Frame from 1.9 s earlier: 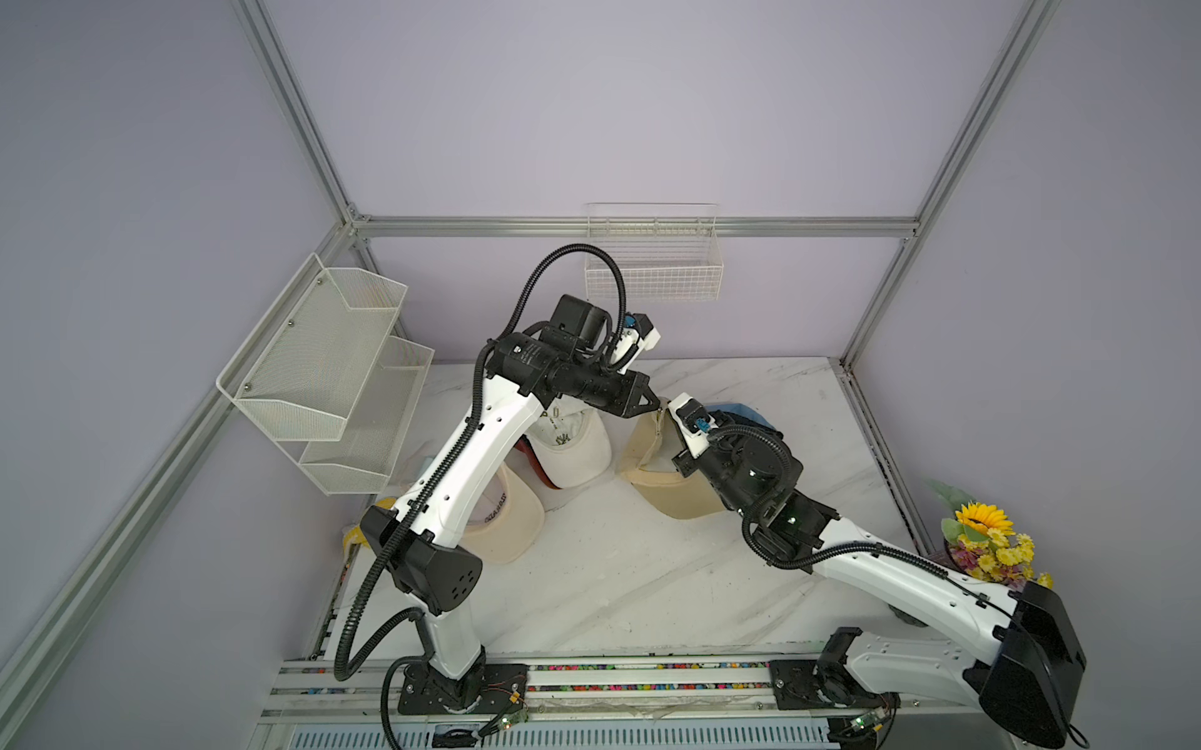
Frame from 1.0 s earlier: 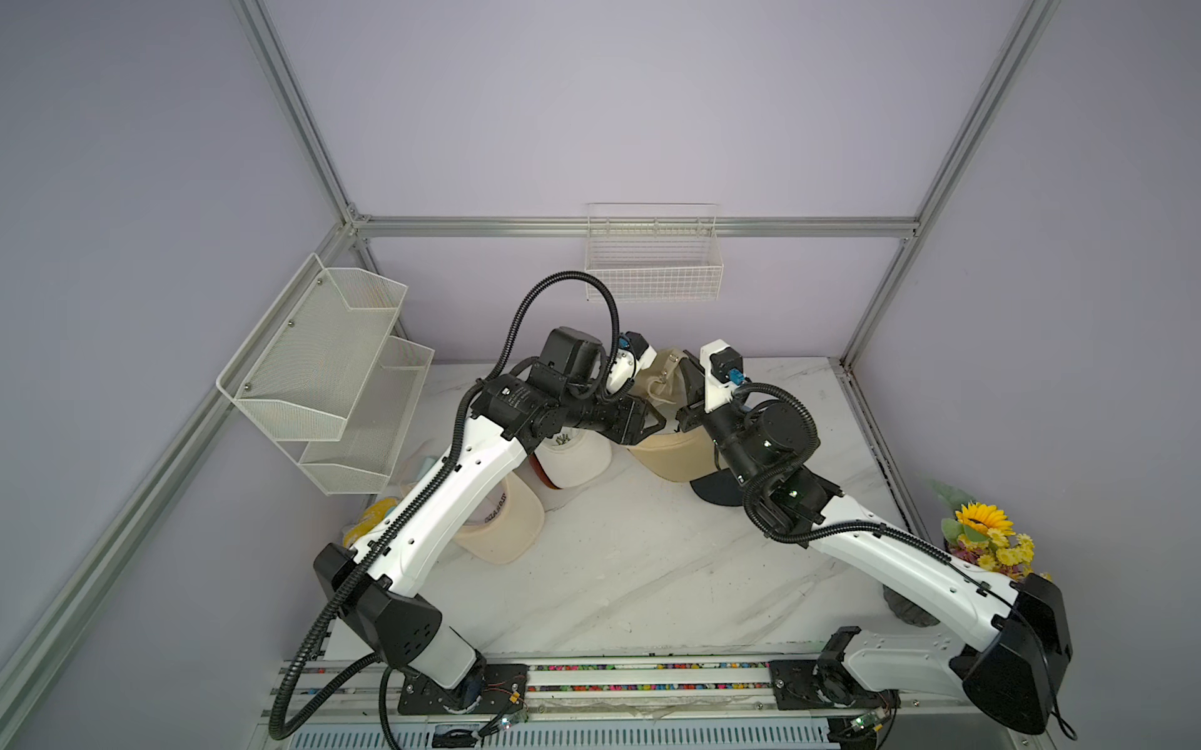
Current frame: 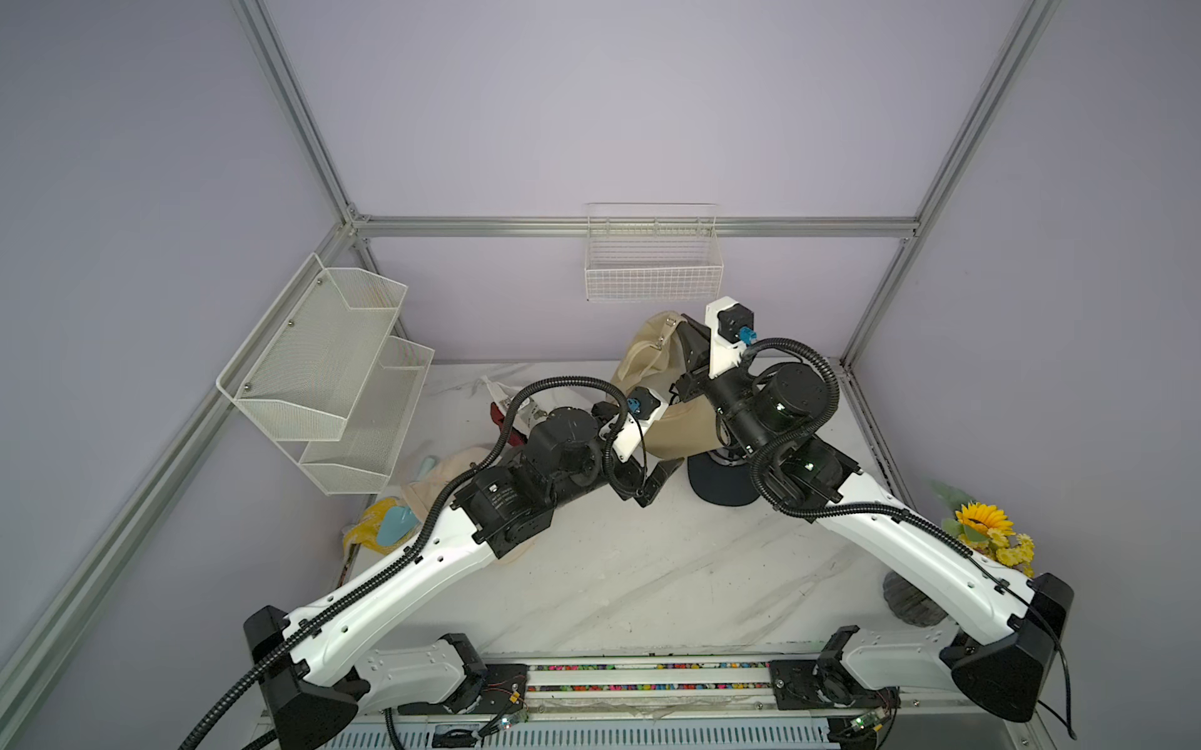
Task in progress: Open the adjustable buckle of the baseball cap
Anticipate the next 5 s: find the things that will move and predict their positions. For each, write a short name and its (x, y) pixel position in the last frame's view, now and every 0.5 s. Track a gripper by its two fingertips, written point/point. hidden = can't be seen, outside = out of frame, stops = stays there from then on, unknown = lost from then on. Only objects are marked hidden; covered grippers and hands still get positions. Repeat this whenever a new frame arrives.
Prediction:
tan baseball cap: (668, 386) (670, 392) (666, 396) (659, 387) (650, 382) (654, 390) (657, 397) (653, 407) (646, 418) (639, 430) (640, 435)
robot's left gripper: (639, 415)/(680, 459) (617, 388)/(665, 429) (636, 379)/(666, 405) (611, 383)/(650, 410) (629, 386)/(665, 412) (626, 373)/(658, 393) (624, 364)/(654, 381) (637, 364)/(641, 366) stops
robot's right gripper: (678, 319)/(679, 319) (673, 324)/(674, 324) (667, 330)/(668, 329) (663, 312)/(664, 312) (654, 311)/(656, 310) (653, 325)/(654, 324) (652, 327)/(652, 327) (651, 339)/(652, 339) (652, 343)/(659, 338) (641, 375)/(668, 351) (636, 396)/(665, 367)

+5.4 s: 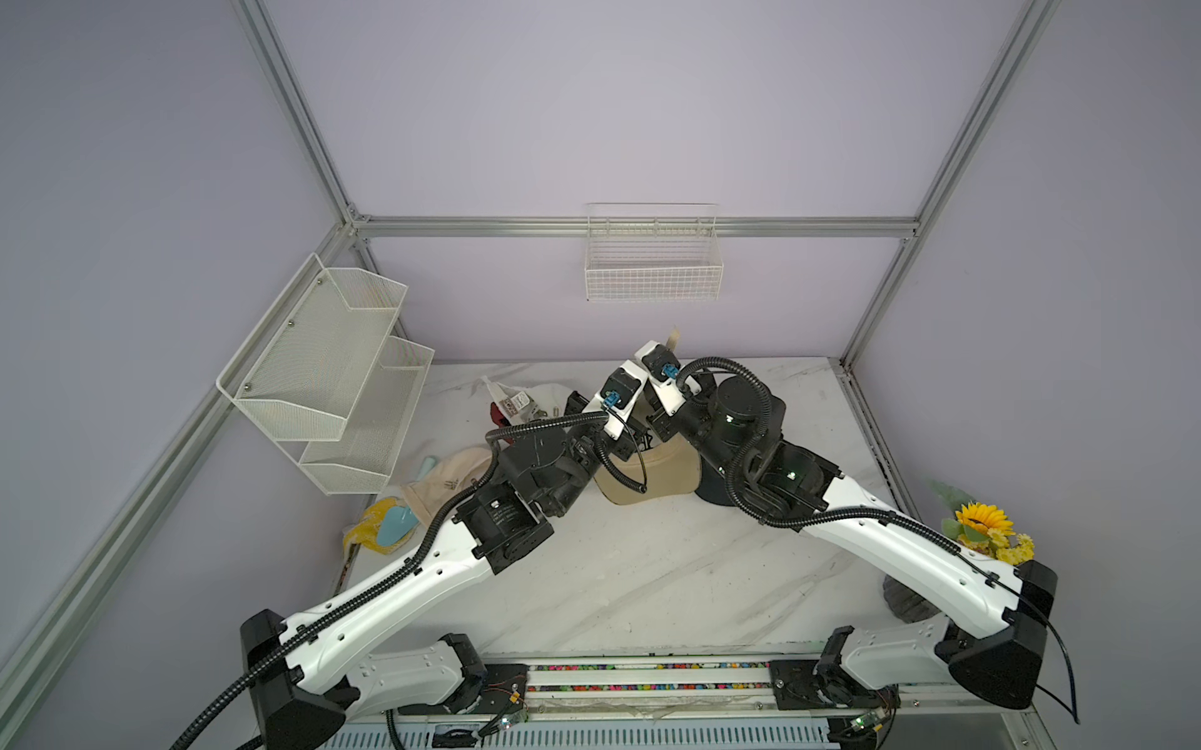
tan baseball cap: (647, 435) (643, 420) (632, 412) (593, 429) (561, 442) stops
navy baseball cap: (728, 456) (728, 456) (728, 456) (728, 456) (728, 456) (728, 456) (728, 456) (728, 456) (728, 456) (726, 453) (699, 420)
robot's left gripper: (642, 377)/(643, 378) (628, 388)/(629, 389) (560, 385)/(561, 385) (487, 369)/(488, 369) (511, 348)/(563, 356) (644, 378)/(679, 395) (669, 411)/(698, 423) (680, 431)/(701, 439) (689, 448)/(698, 451) (697, 444)/(698, 444) (667, 410)/(668, 410)
robot's right gripper: (635, 372)/(646, 362) (646, 338)/(647, 337) (631, 343)/(632, 342) (556, 362)/(566, 353) (615, 378)/(654, 356) (726, 372)/(780, 365) (743, 380)/(798, 376) (742, 384)/(796, 380) (741, 383)/(795, 380) stops

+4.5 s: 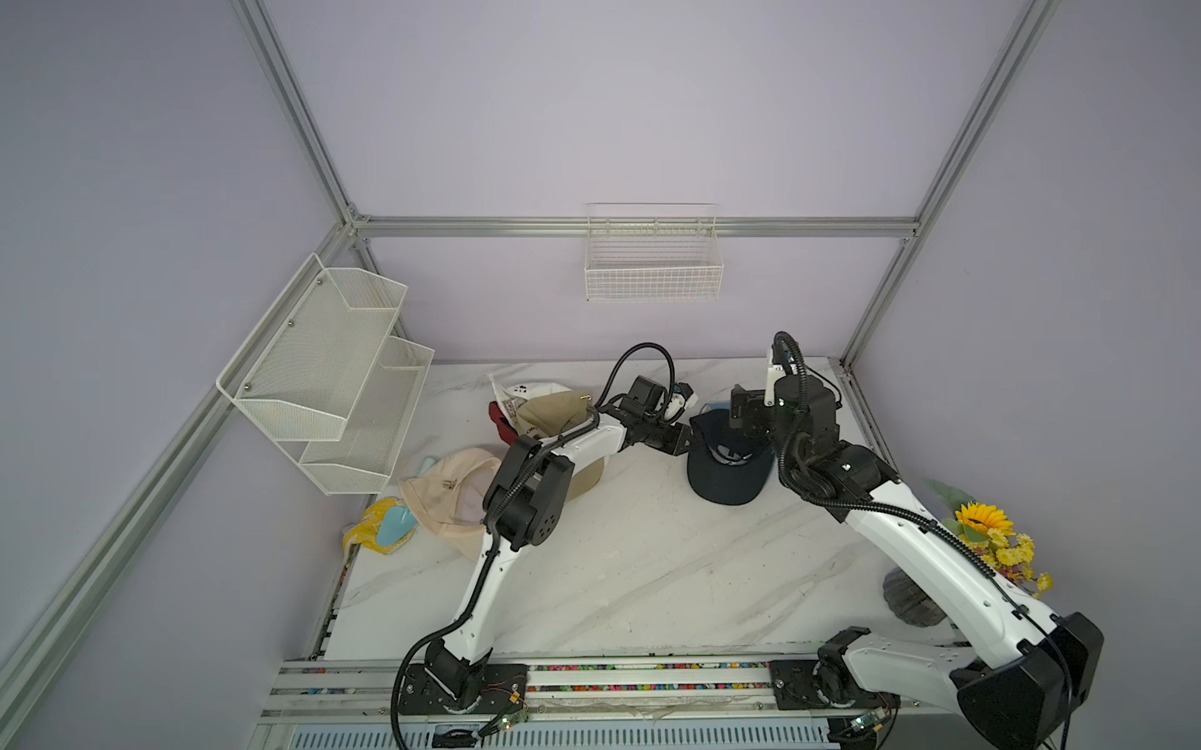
navy baseball cap: (728, 456) (702, 418) (653, 445) (648, 455) (647, 452) (648, 453) (649, 448) (647, 431) (644, 421) (639, 430) (630, 438)
robot's left gripper: (697, 444)/(698, 445) (671, 411)/(672, 412) (620, 436)/(621, 436) (616, 444)/(617, 444) (617, 440)/(618, 441) (618, 438)/(619, 439) (616, 453)/(616, 453) (600, 437)/(640, 462) (606, 394)/(651, 423) (613, 379)/(653, 405) (633, 384)/(634, 385)
robot's right gripper: (739, 387)/(792, 384) (735, 389)/(789, 384) (696, 415)/(741, 393) (648, 447)/(680, 413) (636, 461)/(664, 428) (637, 440)/(651, 425) (647, 383)/(648, 382) (649, 365)/(650, 364) (646, 369)/(647, 368) (645, 377)/(646, 376) (636, 401)/(658, 380)

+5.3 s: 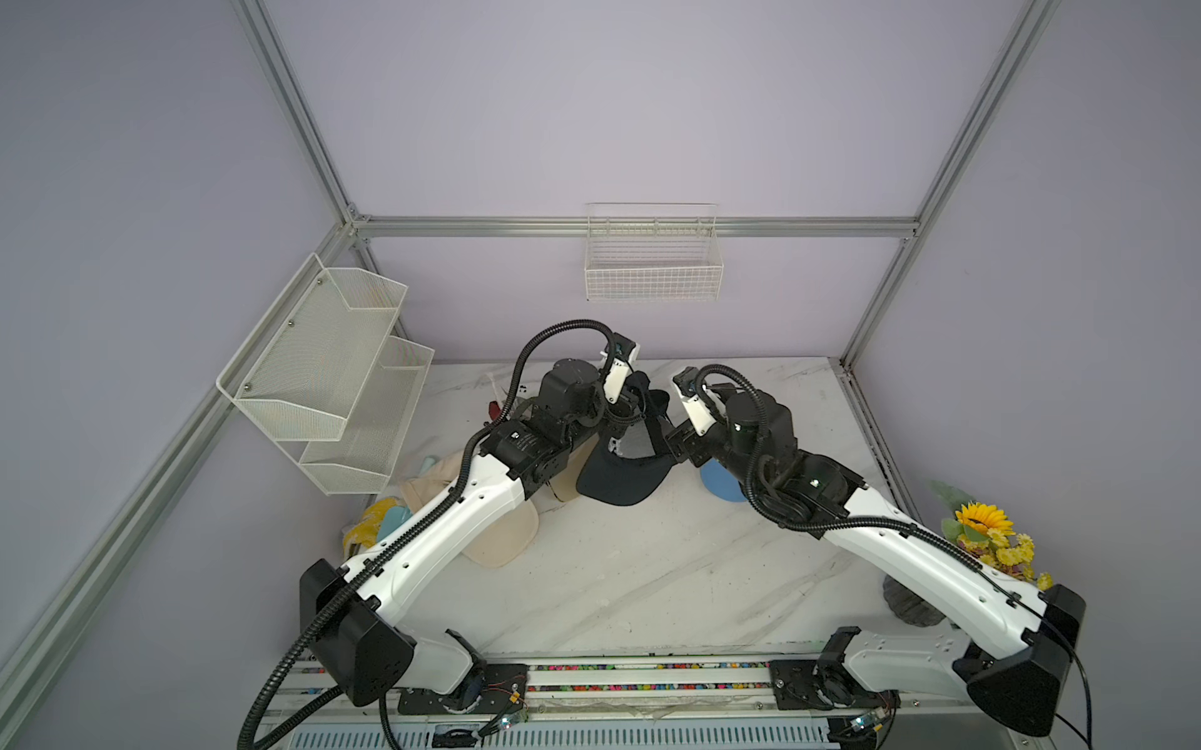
navy baseball cap: (627, 439) (627, 431) (627, 424) (636, 420) (655, 429) (664, 433) (658, 434) (653, 437) (653, 436) (651, 435) (641, 419)
robot's left gripper: (628, 383)/(629, 384) (624, 361)/(625, 361) (618, 364)/(619, 365) (613, 366)/(614, 366) (590, 396)/(638, 423) (633, 414)/(665, 441) (647, 395)/(675, 416) (671, 391)/(691, 408) (683, 397)/(693, 405) (688, 401)/(689, 401) (657, 411)/(658, 411)
robot's right gripper: (660, 419)/(699, 388) (669, 442)/(708, 414) (673, 423)/(690, 412) (692, 405)/(692, 405) (709, 390)/(709, 390) (701, 389)/(702, 389) (692, 391)/(693, 390) (687, 393)/(688, 393) (686, 393)/(686, 393) (687, 393)/(687, 393) (687, 368)/(687, 368)

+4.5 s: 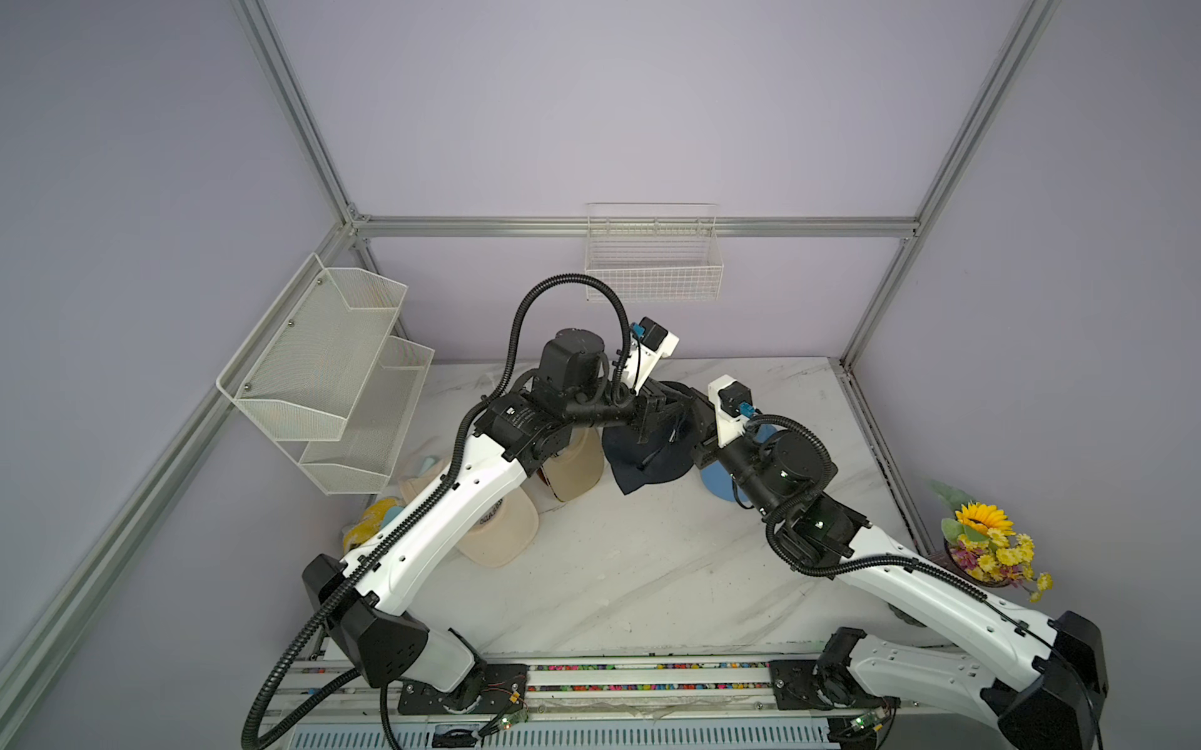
navy baseball cap: (651, 435) (640, 418) (627, 404) (627, 366) (616, 368) (611, 368) (604, 374) (603, 385) (609, 397) (615, 413) (621, 431)
robot's left gripper: (688, 401)/(689, 401) (655, 412)/(656, 412) (632, 430)/(633, 431) (604, 426)/(645, 450) (612, 411)/(662, 450) (600, 393)/(657, 432) (609, 382)/(656, 411) (608, 376)/(637, 392) (618, 378)/(621, 380) (597, 376)/(598, 376) (609, 378)/(610, 379)
robot's right gripper: (687, 393)/(687, 393) (685, 366)/(685, 366) (655, 348)/(656, 348) (665, 312)/(665, 312) (639, 319)/(639, 318) (639, 312)/(640, 312) (629, 320)/(630, 319) (627, 329)/(627, 329) (629, 329)/(629, 329) (630, 368)/(649, 352) (606, 394)/(628, 370)

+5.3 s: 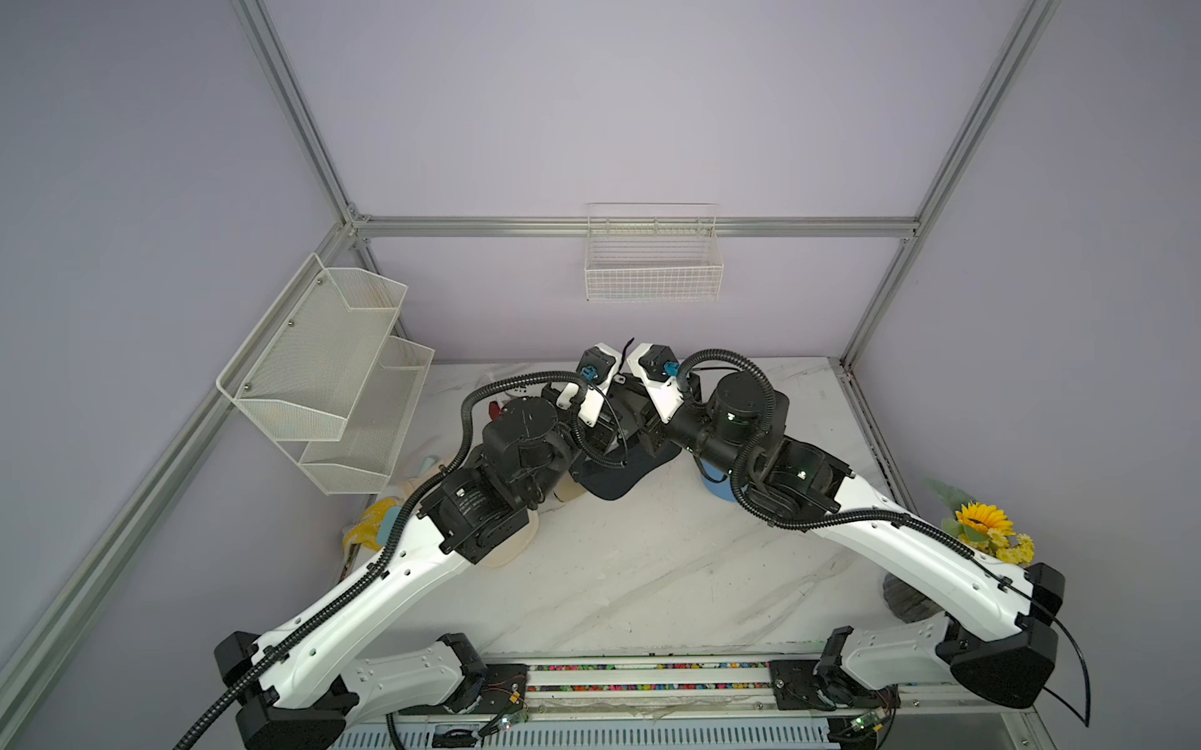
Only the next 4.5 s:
navy baseball cap: (623, 435) (627, 450) (623, 439) (620, 430) (618, 435) (618, 433) (616, 429) (614, 422) (628, 386) (587, 397)
robot's left gripper: (614, 378)/(615, 379) (613, 402)/(614, 402) (602, 404)/(616, 415) (587, 392)/(628, 421) (602, 391)/(624, 406) (607, 384)/(616, 390) (609, 385)/(610, 386) (605, 386)/(606, 387) (591, 398)/(592, 399) (515, 383)/(516, 383)
robot's right gripper: (613, 387)/(623, 377) (617, 384)/(618, 383) (616, 381)/(617, 380) (619, 374)/(620, 374) (616, 376)/(617, 376) (616, 377)/(617, 376) (617, 376)/(617, 376) (620, 371)/(621, 371) (637, 330)/(637, 330) (602, 339)/(603, 338)

